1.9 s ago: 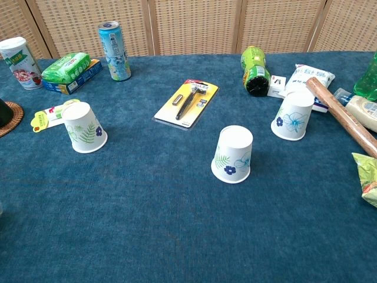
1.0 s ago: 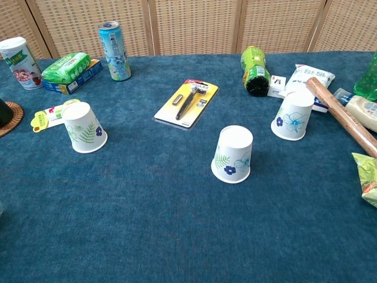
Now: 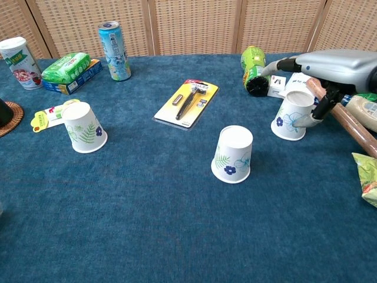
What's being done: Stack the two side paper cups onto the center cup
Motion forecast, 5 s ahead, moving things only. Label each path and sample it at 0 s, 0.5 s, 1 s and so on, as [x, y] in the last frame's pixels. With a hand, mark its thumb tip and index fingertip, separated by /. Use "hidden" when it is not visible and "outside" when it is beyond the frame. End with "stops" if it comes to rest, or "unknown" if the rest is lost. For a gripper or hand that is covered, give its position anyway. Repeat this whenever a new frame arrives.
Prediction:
white paper cup with blue flower print: [293, 116] [293, 116] [294, 116] [295, 114] [293, 102] [276, 97] [243, 109] [225, 119] [231, 122] [232, 129] [233, 141]
right robot hand: [293, 124]/[262, 74] [293, 129]/[267, 91] [293, 121]/[275, 102] [292, 115]/[278, 102] [291, 102]/[273, 89] [276, 100]/[252, 85] [240, 113]/[217, 98] [220, 123]/[198, 108] [224, 127]/[201, 110] [227, 133]/[198, 104] [233, 124]/[198, 81]

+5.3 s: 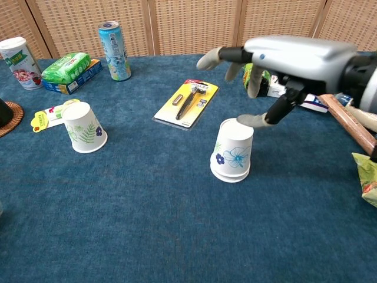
white paper cup with green fern print: [84, 127] [84, 127] [84, 127] [84, 127] [84, 127] [84, 127] [84, 127] [84, 127] [84, 127] [84, 126] [101, 106]
left robot hand: outside outside outside [0, 121]/[8, 65] [24, 126]/[42, 74] [51, 133]/[76, 85] [64, 140]/[88, 94] [67, 140]/[90, 98] [72, 136]/[92, 105] [75, 130]/[90, 105] [90, 108]/[106, 80]
right robot hand: [237, 119]/[198, 67] [295, 87]/[263, 10] outside outside outside outside outside outside outside outside outside

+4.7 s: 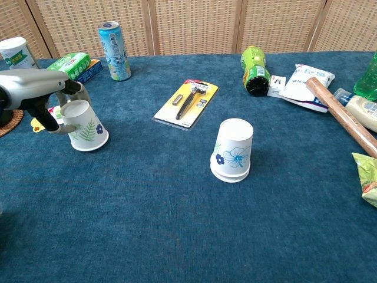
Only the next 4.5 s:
white paper cup with green fern print: [84, 126] [112, 93] [182, 67] [220, 90] [231, 102] [237, 111] [235, 132] [234, 143] stops
left robot hand: [75, 128]/[90, 104] [99, 94]/[117, 64] [168, 68]/[190, 31] [209, 90]/[227, 53] [223, 102]/[240, 66] [230, 111]/[246, 77] [229, 129]/[252, 91] [204, 124]/[233, 78] [124, 104]/[159, 42] [44, 90]/[79, 16]

